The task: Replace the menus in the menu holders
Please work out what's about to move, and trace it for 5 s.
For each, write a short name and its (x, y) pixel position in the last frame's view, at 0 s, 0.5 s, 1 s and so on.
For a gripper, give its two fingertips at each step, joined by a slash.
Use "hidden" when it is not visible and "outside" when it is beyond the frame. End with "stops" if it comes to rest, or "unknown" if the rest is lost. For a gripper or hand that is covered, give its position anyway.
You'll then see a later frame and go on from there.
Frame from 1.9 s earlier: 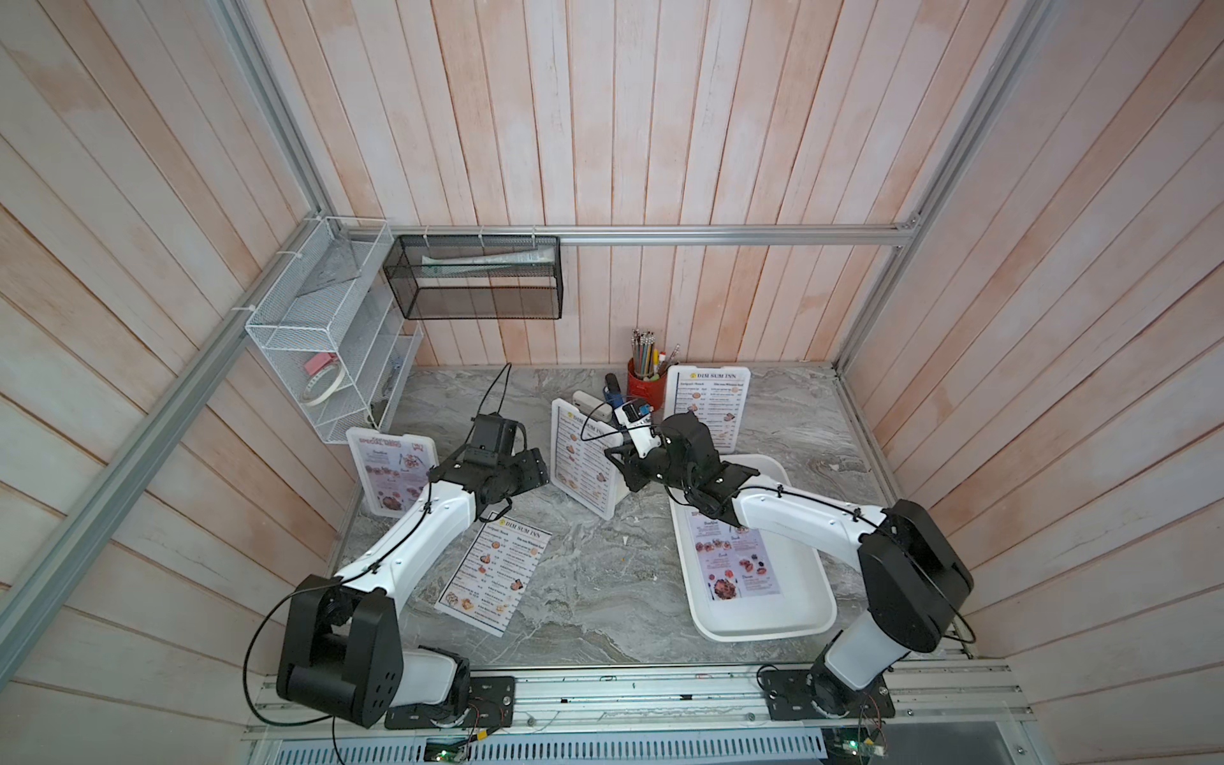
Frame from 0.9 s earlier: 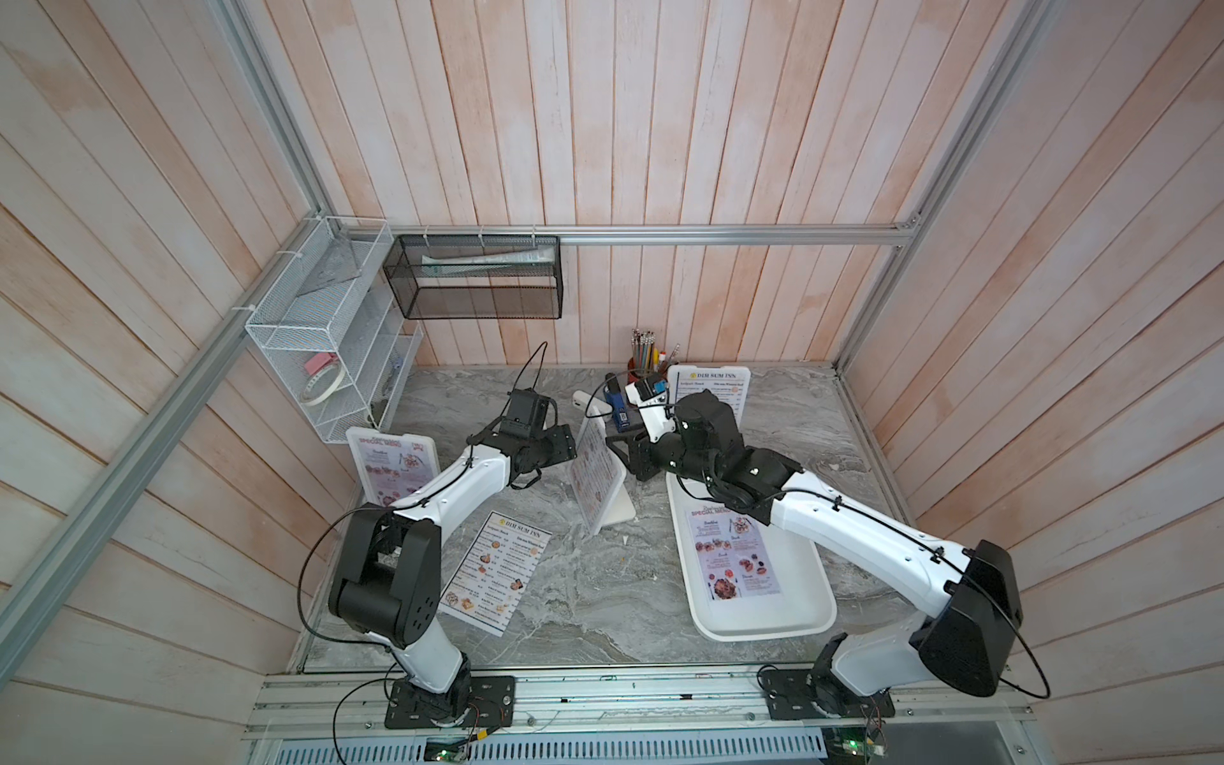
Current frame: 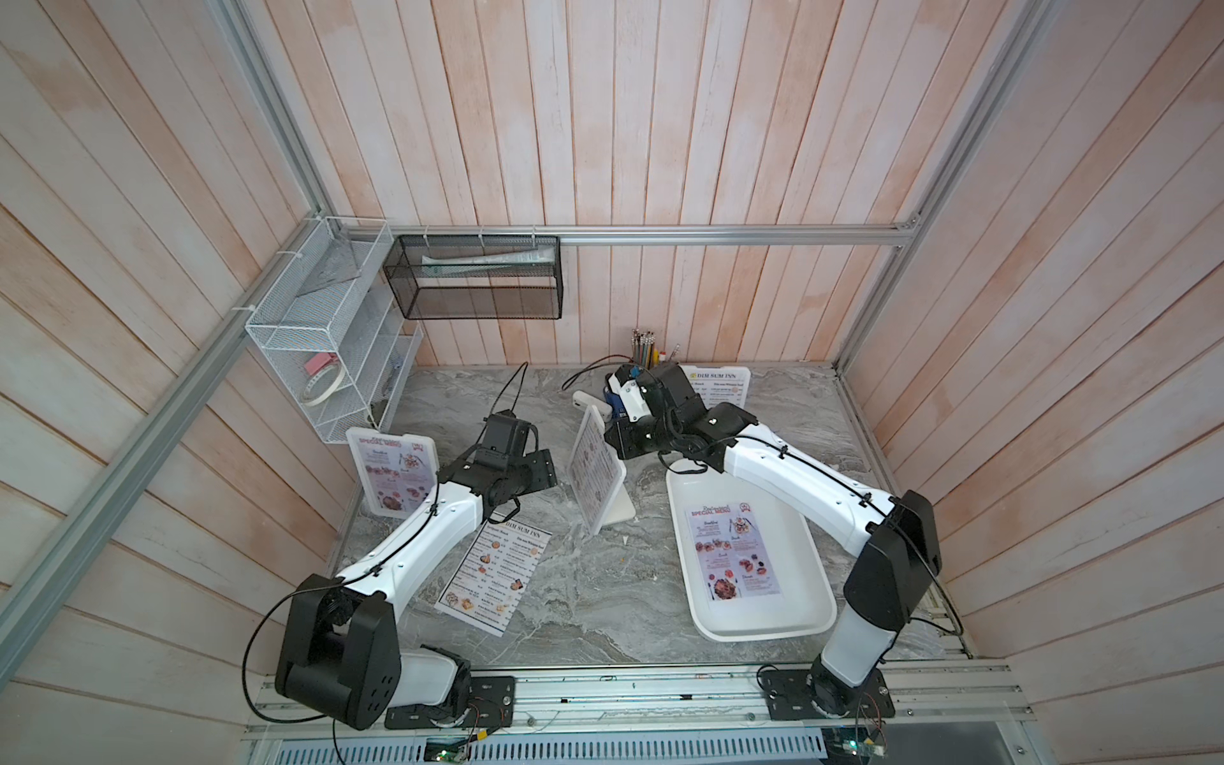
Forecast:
white dim sum menu sheet: (597, 474) (597, 474) (597, 474) (597, 474) (596, 474) (593, 471) (593, 469) (594, 461) (599, 418) (617, 430) (641, 472)
robot's left gripper: (519, 476)/(552, 468) (519, 477)/(552, 468) (519, 477)/(552, 468) (517, 475)/(551, 466) (515, 474)/(549, 465) (513, 471)/(548, 462) (513, 471)/(548, 462) (512, 462)/(547, 453) (483, 441)/(519, 429) (444, 412)/(483, 395) (460, 417)/(497, 402)
robot's right gripper: (605, 437)/(609, 436) (601, 438)/(607, 436) (600, 438)/(606, 437) (600, 439)/(606, 438) (600, 440)/(603, 440) (598, 439)/(599, 438) (597, 432)/(597, 432) (603, 419)/(603, 419) (605, 377)/(605, 377) (525, 413)/(525, 413) (598, 426)/(598, 425)

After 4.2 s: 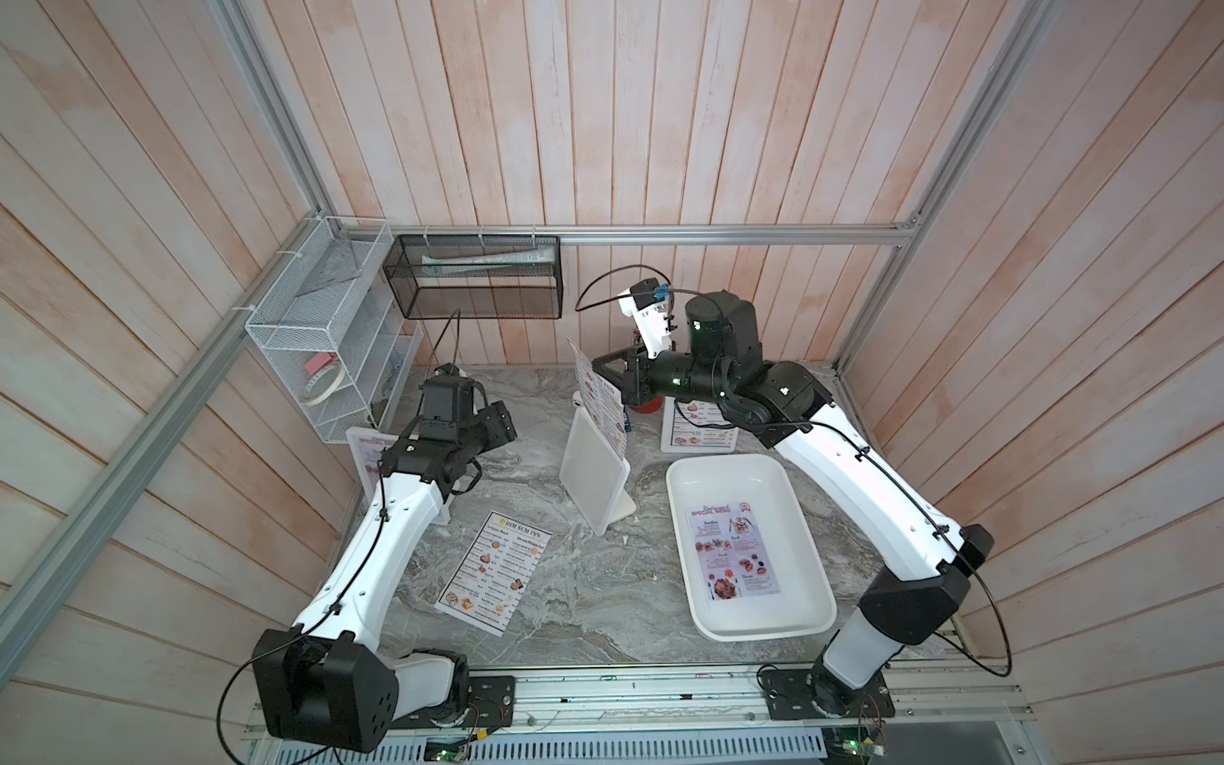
white dim sum menu sheet: (600, 402) (625, 444) (644, 478) stops
robot's left gripper: (471, 430)/(508, 416) (441, 411)/(479, 393) (485, 420)/(522, 409) (536, 502)/(573, 498) (613, 562)/(648, 568) (657, 556)/(688, 562) (667, 550)/(695, 555) (668, 545)/(697, 551) (668, 546)/(692, 550) (671, 530)/(695, 534) (671, 530)/(696, 533)
robot's right gripper: (593, 367)/(593, 366) (508, 443)/(508, 443) (647, 413)/(652, 413) (719, 493)/(742, 502) (738, 535)/(765, 548) (742, 531)/(760, 541) (729, 538)/(741, 544) (736, 521)/(757, 531) (730, 534)/(741, 539) (723, 533)/(738, 541) (739, 528)/(762, 537)

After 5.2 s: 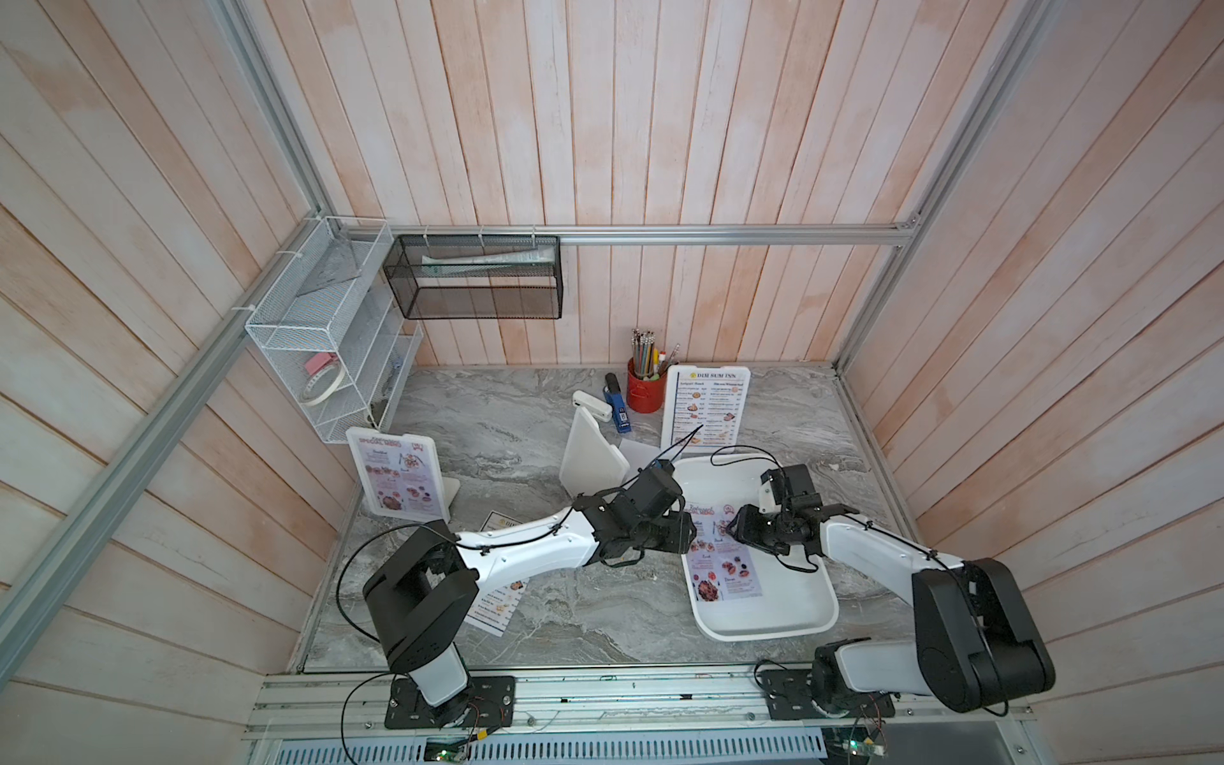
pink special menu sheet: (721, 553) (713, 560) (713, 560) (713, 560) (713, 560) (713, 560) (712, 556) (710, 550) (706, 494) (697, 441) (692, 453)
robot's left gripper: (671, 530)/(696, 533) (667, 521)/(688, 522) (671, 522)/(686, 523) (674, 517)/(687, 519) (682, 516)/(694, 517) (682, 517)/(696, 519) (685, 524)/(690, 524) (695, 513)/(695, 513) (709, 460)/(709, 461) (687, 426)/(687, 426) (674, 427)/(674, 428)
robot's right gripper: (728, 531)/(745, 537) (714, 538)/(727, 544) (713, 539)/(725, 545) (713, 539)/(725, 545) (713, 539)/(725, 546) (713, 539)/(724, 545) (713, 539)/(724, 545) (720, 530)/(735, 538) (733, 476)/(748, 479) (714, 466)/(722, 454) (699, 469)/(696, 451)

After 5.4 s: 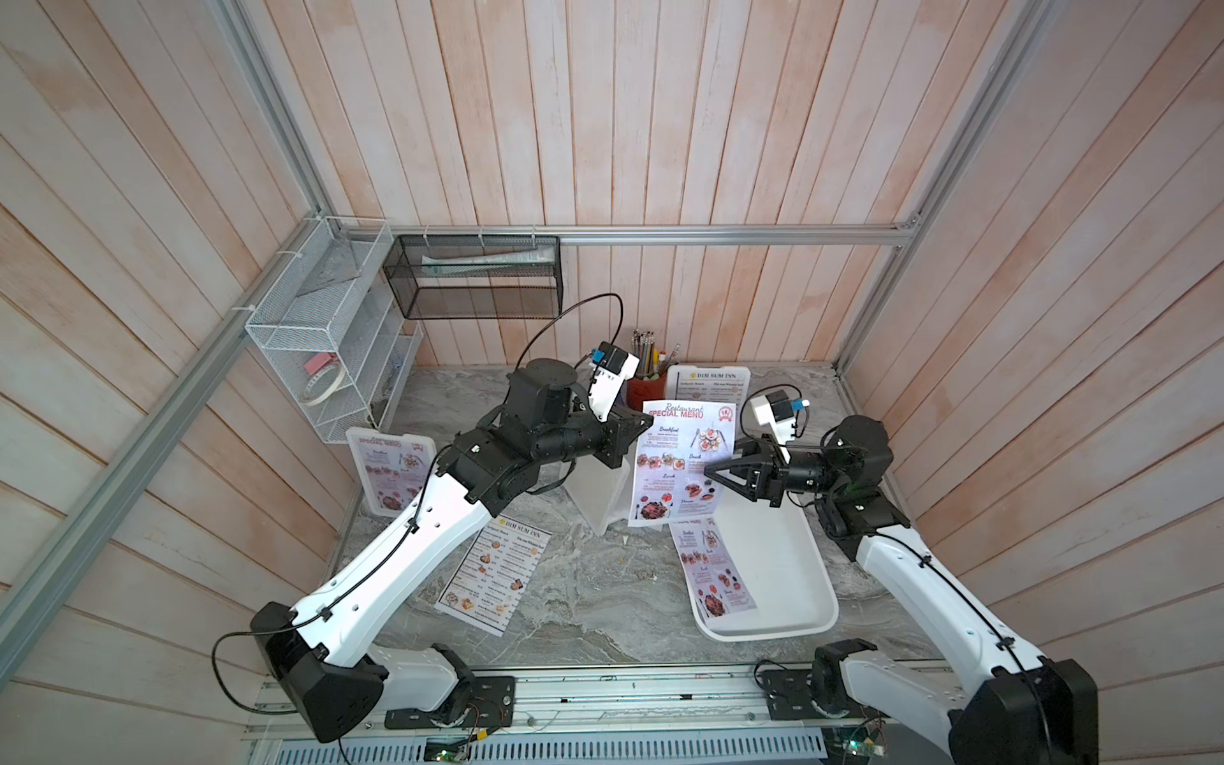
pink special menu sheet: (681, 463) (679, 455) (669, 430) (658, 405) (650, 392) (644, 396) (641, 402) (648, 398) (647, 399) stops
robot's left gripper: (652, 421)/(652, 421) (644, 412)/(646, 413) (560, 417)/(585, 416) (552, 464)/(570, 461) stops
robot's right gripper: (706, 469)/(703, 457) (695, 444)/(695, 444) (684, 401)/(684, 401) (662, 387)/(662, 387) (659, 385)/(659, 385) (650, 390)/(650, 390) stops

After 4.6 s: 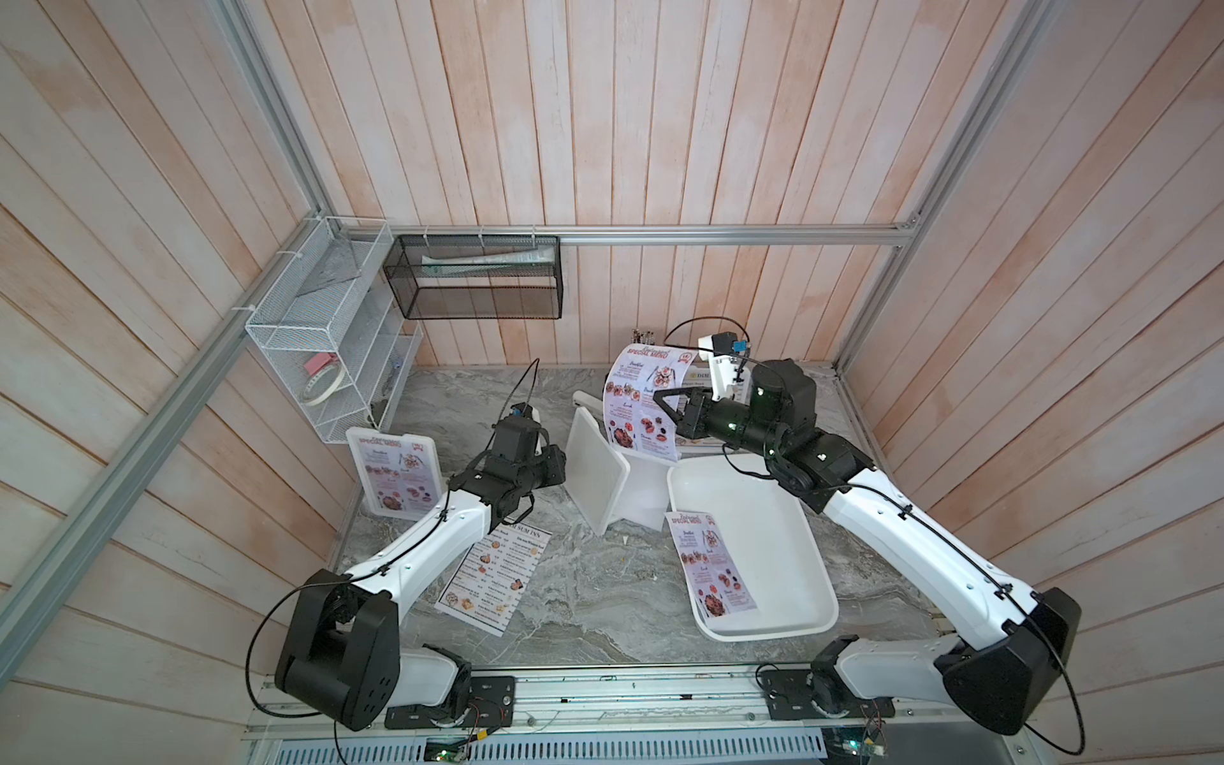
pink special menu sheet: (645, 402) (643, 408) (638, 409) (627, 406) (622, 405) (620, 405) (618, 408) (619, 402) (617, 401) (617, 404) (616, 413)
robot's right gripper: (655, 395)/(655, 395) (654, 396)/(654, 396) (648, 397)/(648, 397) (634, 397)/(634, 397) (623, 397)/(623, 397) (619, 396)/(619, 396) (618, 404)/(618, 404) (621, 403)/(621, 403) (622, 402)/(622, 402) (621, 412)/(622, 412) (621, 421)/(621, 421)

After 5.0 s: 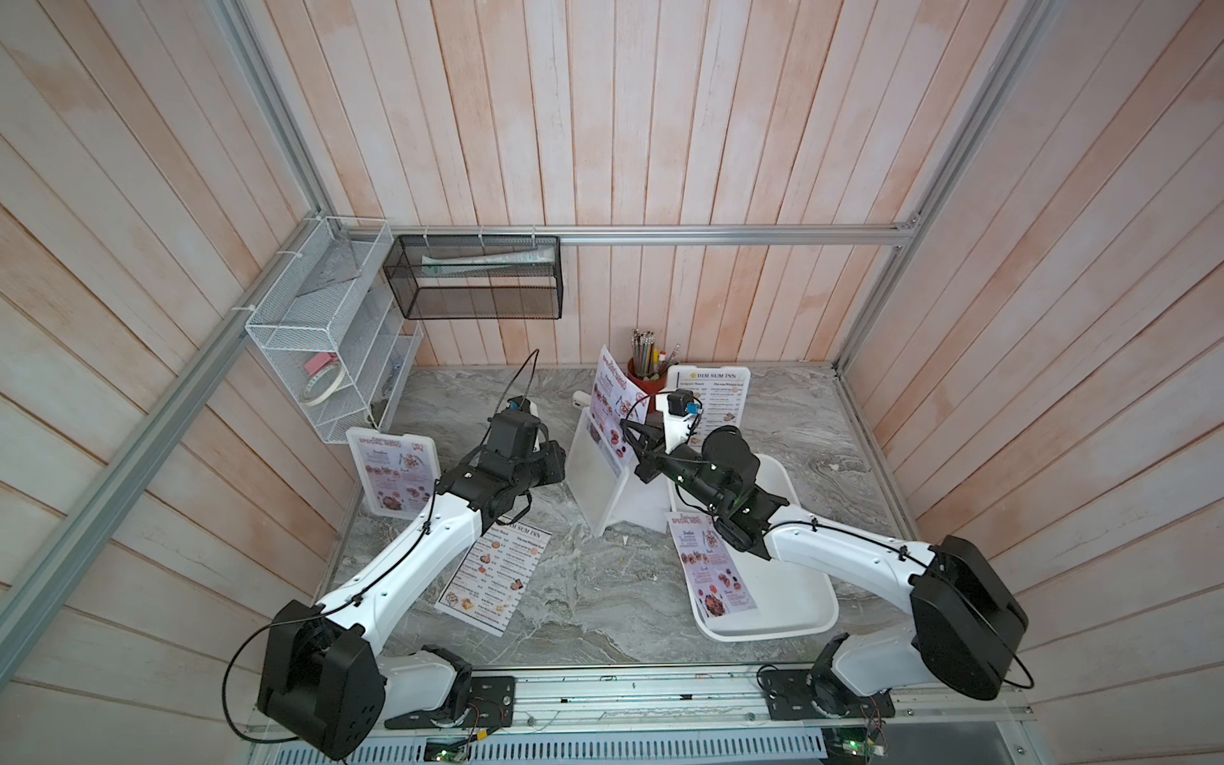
pink special menu sheet: (616, 413) (616, 417) (612, 436) (602, 455) (597, 469) (597, 472) (597, 472) (597, 472) (597, 471) (595, 469) (585, 469)
robot's left gripper: (545, 457)/(564, 454) (545, 457)/(563, 454) (546, 457)/(568, 452) (565, 434)/(592, 429) (581, 418)/(610, 415) (584, 428)/(615, 426) (576, 428)/(606, 426) (570, 424)/(601, 421) (567, 417)/(596, 414) (558, 403)/(589, 399) (526, 466)/(559, 462)
robot's right gripper: (621, 421)/(621, 421) (616, 427)/(621, 424) (621, 438)/(631, 432) (617, 442)/(624, 438) (622, 447)/(636, 440) (647, 434)/(661, 428) (646, 435)/(660, 429) (644, 437)/(657, 431) (641, 440)/(654, 434) (627, 455)/(641, 449) (618, 460)/(622, 458)

